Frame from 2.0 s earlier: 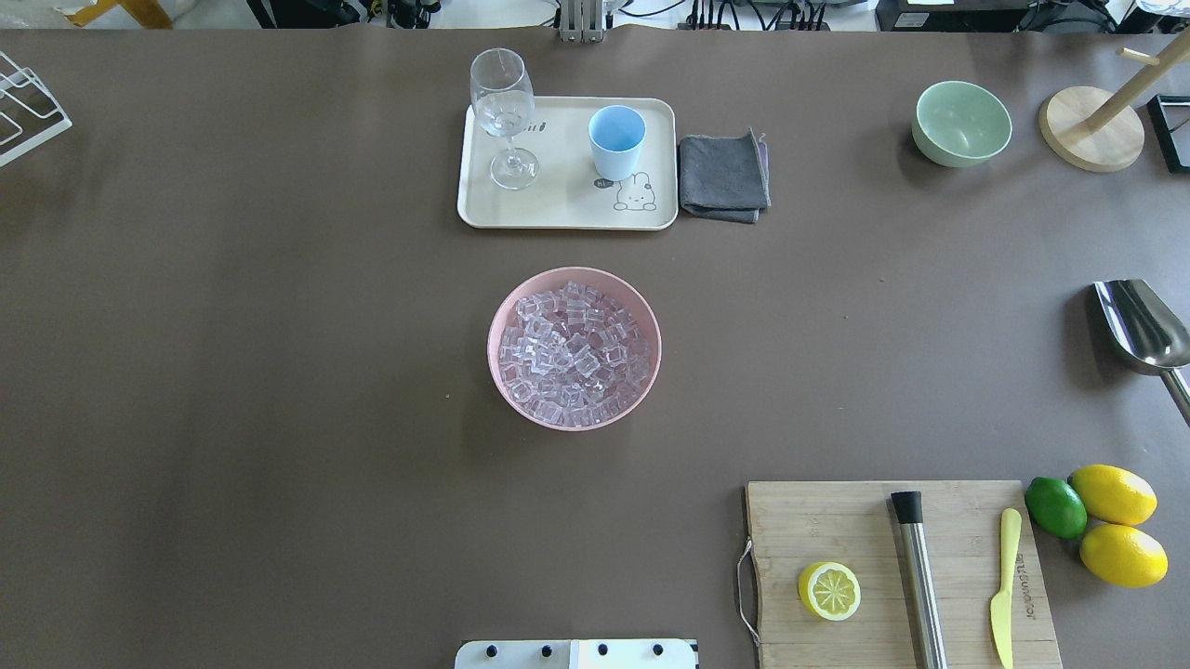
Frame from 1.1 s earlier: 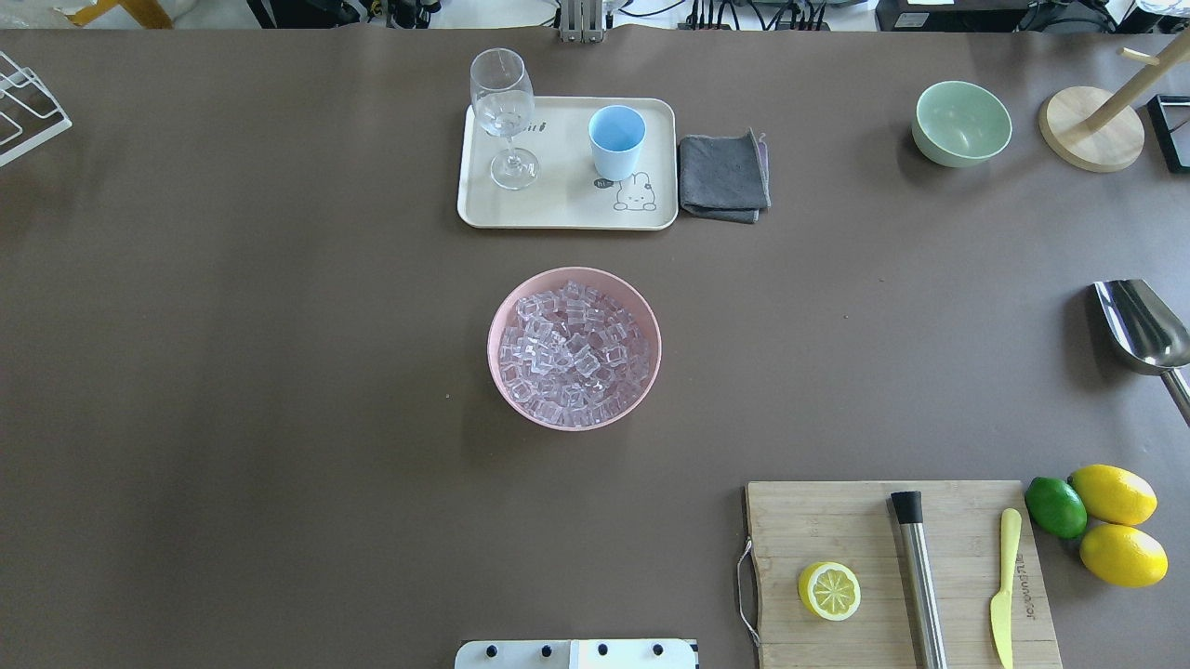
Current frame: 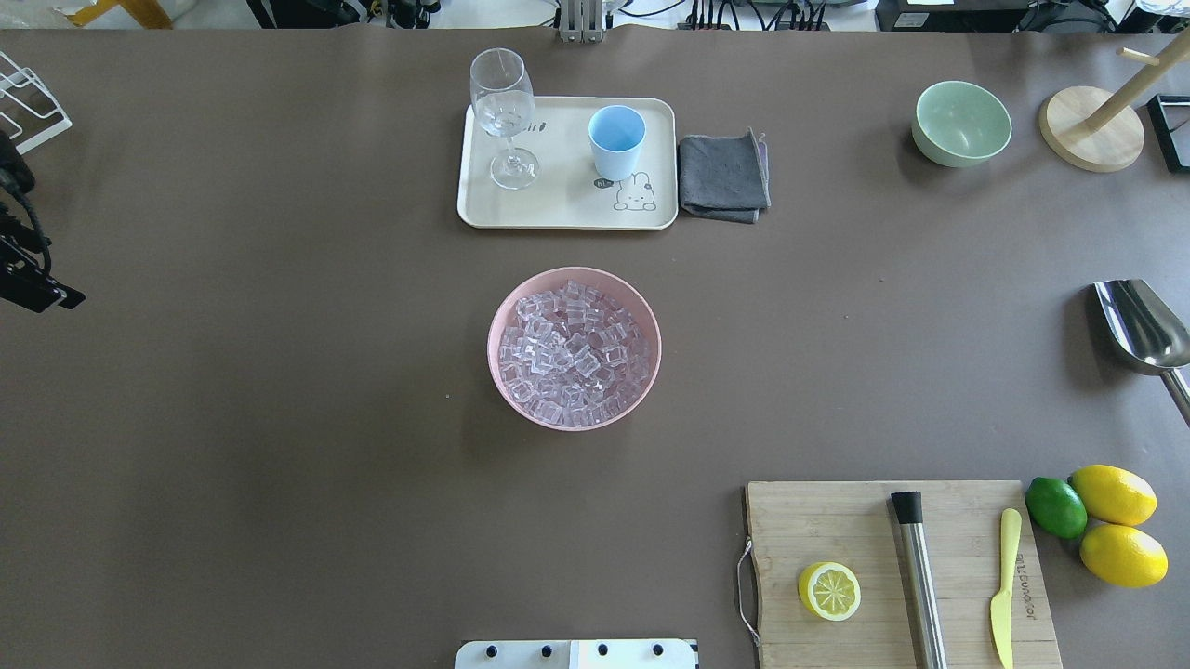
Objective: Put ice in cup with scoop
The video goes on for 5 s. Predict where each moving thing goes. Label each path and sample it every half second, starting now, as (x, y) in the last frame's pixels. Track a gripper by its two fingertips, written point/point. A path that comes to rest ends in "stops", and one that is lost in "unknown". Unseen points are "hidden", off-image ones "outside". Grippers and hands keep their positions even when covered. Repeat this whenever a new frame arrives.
metal scoop: (1149, 340) (1149, 340) (1149, 340) (1149, 340) (1149, 340) (1149, 340) (1149, 340) (1144, 341) (1119, 335) (1095, 290) (1070, 249)
robot's left gripper: (121, 272)/(140, 325) (218, 302)/(226, 359) (245, 299)/(250, 361) (288, 292)/(291, 356) (357, 311)/(356, 377) (428, 340)/(424, 408) (459, 354)/(453, 423) (478, 334)/(473, 400) (477, 319)/(469, 383) (481, 320)/(474, 385) (488, 325)/(482, 390)
robot's right gripper: outside outside outside (1173, 403)/outside (1161, 419)/outside (1162, 426)/outside (1170, 428)/outside (1170, 429)/(1185, 427) (1154, 405)/(1168, 400) (1149, 351)/(1162, 342) (1145, 327)/(1155, 315)

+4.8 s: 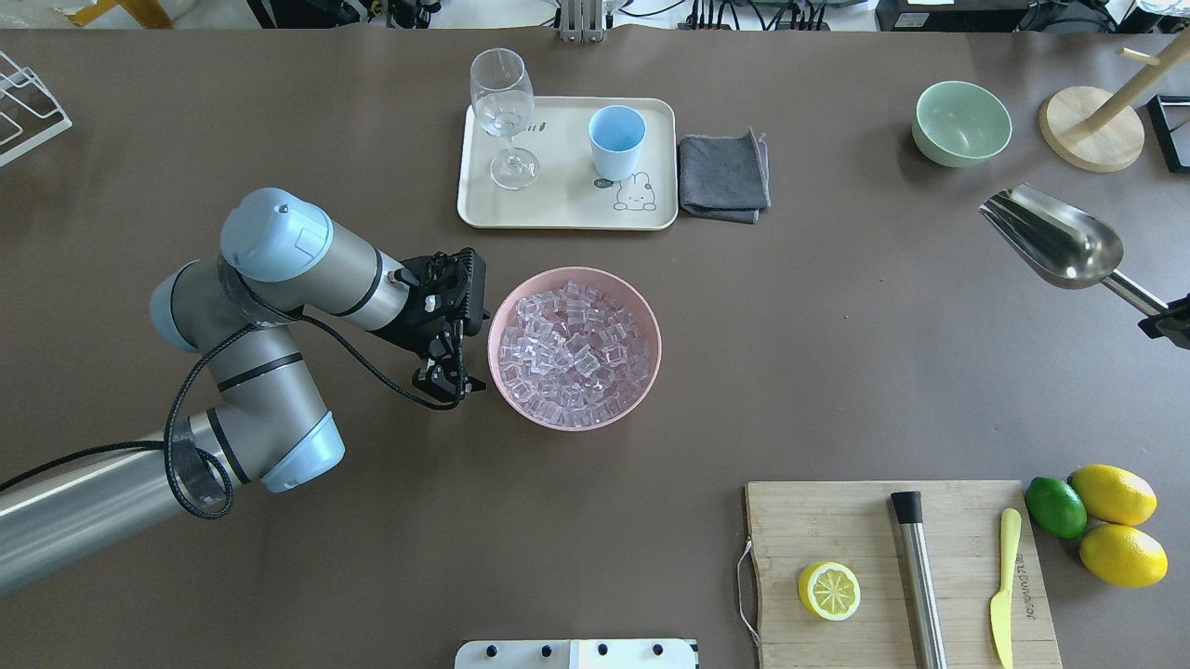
metal scoop: (1071, 249) (1050, 247) (952, 242) (851, 280) (776, 298) (738, 302) (704, 309) (673, 316) (650, 324) (630, 333) (616, 337)
robot's right gripper: (1144, 330)/(1156, 319) (1122, 292)/(1128, 276) (1052, 262)/(1053, 243) (952, 306)/(952, 286) (875, 313)/(877, 293) (843, 311)/(844, 292) (805, 316)/(807, 296) (781, 324)/(783, 305) (750, 332)/(752, 314) (718, 339)/(720, 321) (707, 340)/(709, 322)

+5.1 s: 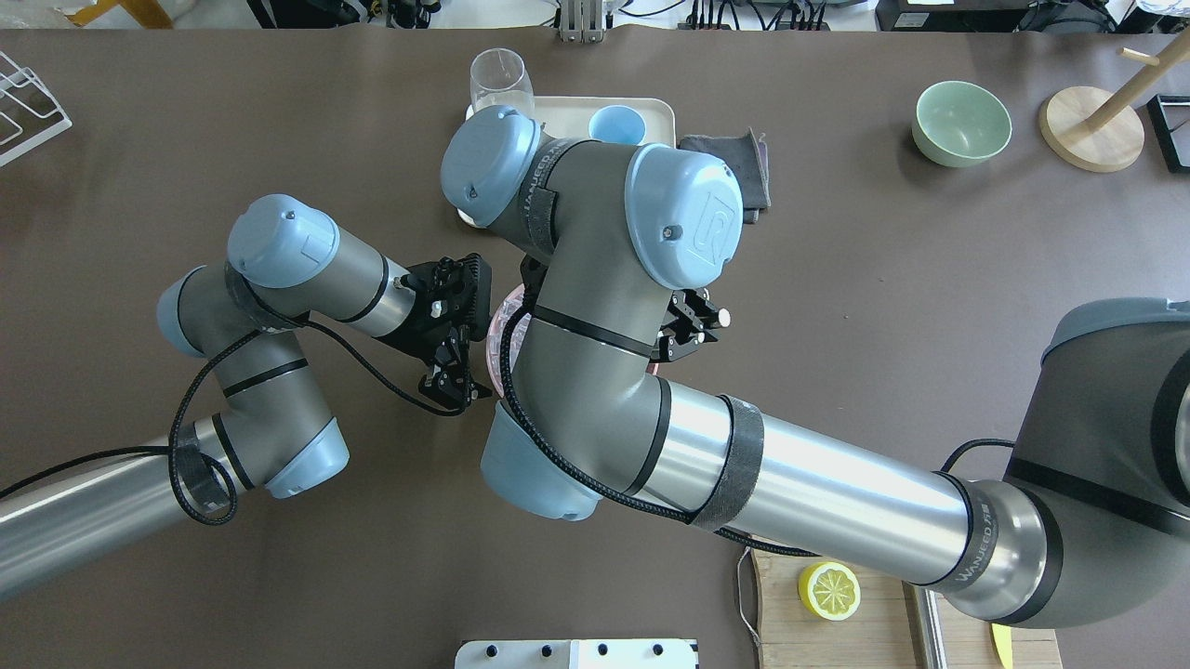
metal scoop: (614, 338) (605, 342) (604, 343) (608, 344) (614, 344) (619, 345) (623, 340) (627, 335) (635, 326) (640, 314) (683, 243)
clear ice cubes: hidden (548, 341) (545, 340) (548, 340) (553, 342) (560, 343) (570, 340) (576, 335) (589, 324) (598, 310) (648, 238)
robot's right gripper: (708, 341)/(710, 324) (710, 344)/(710, 327) (714, 348)/(714, 331) (709, 353)/(710, 336) (713, 361)/(714, 345) (716, 368)/(717, 352) (720, 365)/(722, 349) (722, 364)/(724, 348) (734, 362)/(737, 346) (739, 349)/(743, 334) (777, 295)/(782, 281)

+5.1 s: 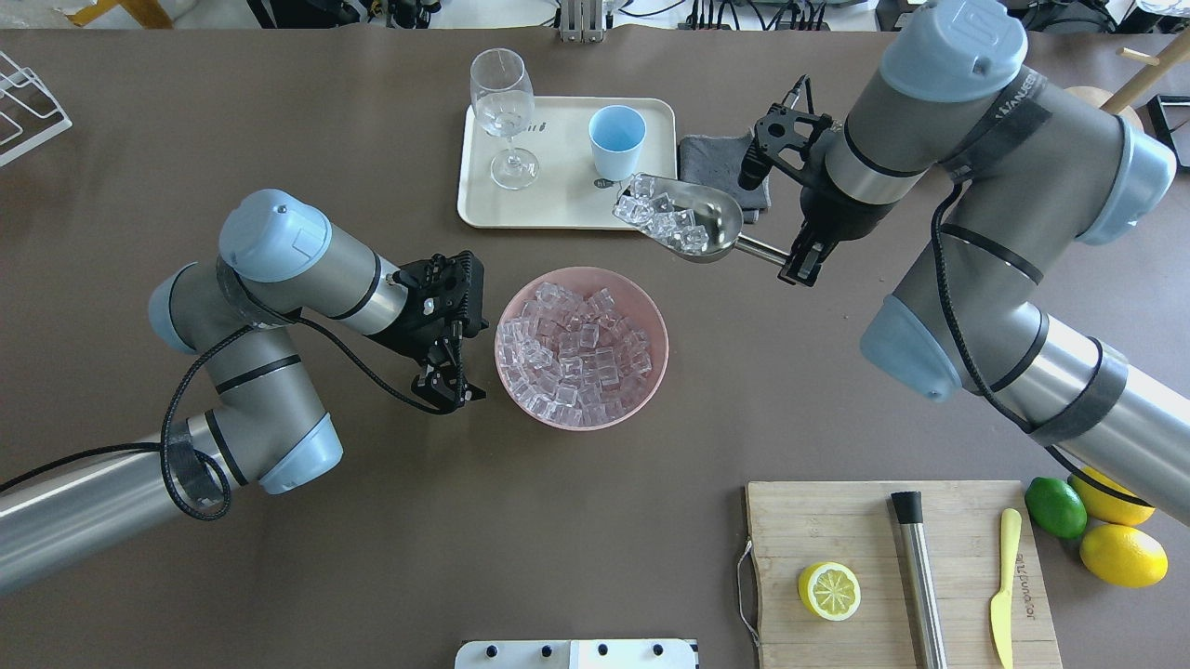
metal scoop: (695, 223) (714, 164) (730, 111) (721, 102) (711, 96) (700, 102) (689, 109) (682, 108) (677, 102) (692, 100) (864, 137)
light blue cup: (617, 141) (604, 141) (591, 141) (590, 135) (591, 131) (595, 133) stops
clear ice cubes: (662, 217) (681, 157) (696, 103) (686, 95) (675, 93) (657, 108) (640, 123) (626, 131) (613, 132) (602, 134) (602, 134)
robot's left gripper: (484, 333)/(479, 397) (481, 332)/(476, 395) (439, 323)/(434, 386) (374, 313)/(368, 378) (302, 289)/(306, 351) (207, 293)/(242, 334) (7, 222)/(65, 241) outside outside outside outside
robot's right gripper: (786, 277)/(792, 263) (817, 203)/(824, 191) (801, 165)/(808, 154) (798, 152)/(805, 141) (786, 142)/(795, 130) (760, 151)/(768, 138) (764, 157)/(771, 144) (770, 154)/(777, 140) (777, 145)/(784, 131) (866, 172)/(875, 158) (1001, 254)/(1018, 246)

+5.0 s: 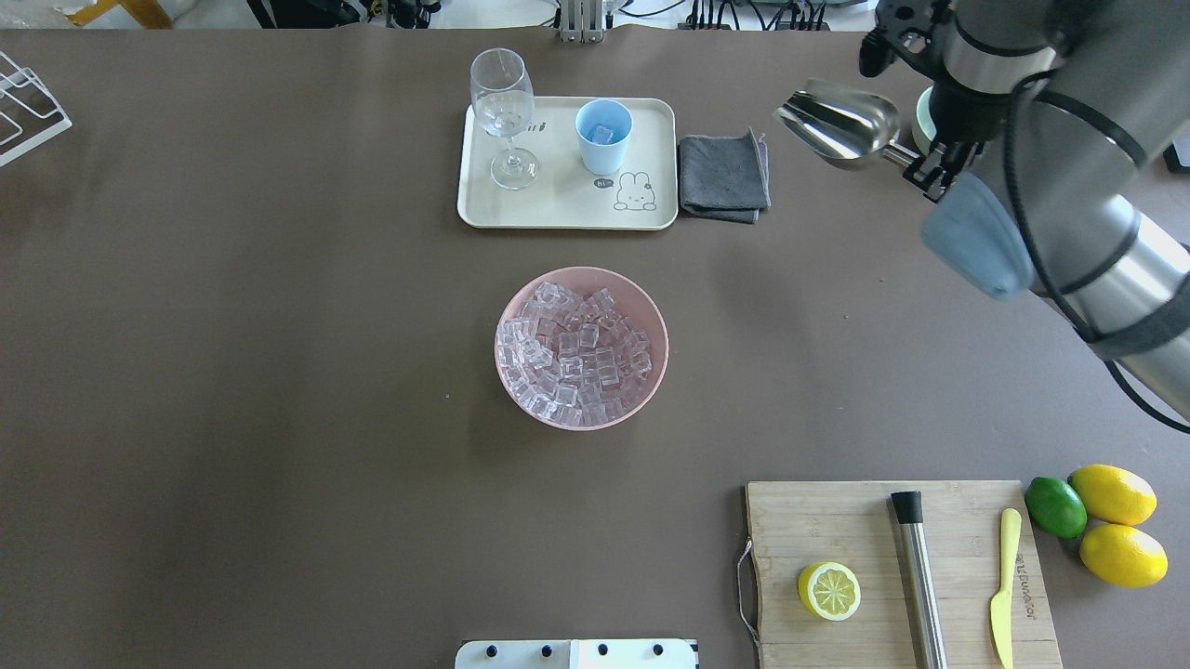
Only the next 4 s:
metal scoop: (857, 134) (1049, 211) (1085, 235) (1114, 280) (1119, 294) (1115, 300) stops
robot's right gripper: (997, 251)/(1014, 243) (1086, 321)/(1104, 319) (1131, 353)/(1149, 353) (1129, 375)/(1146, 375) (1131, 381)/(1147, 382) (1123, 376)/(1156, 377) (1149, 340)/outside outside outside

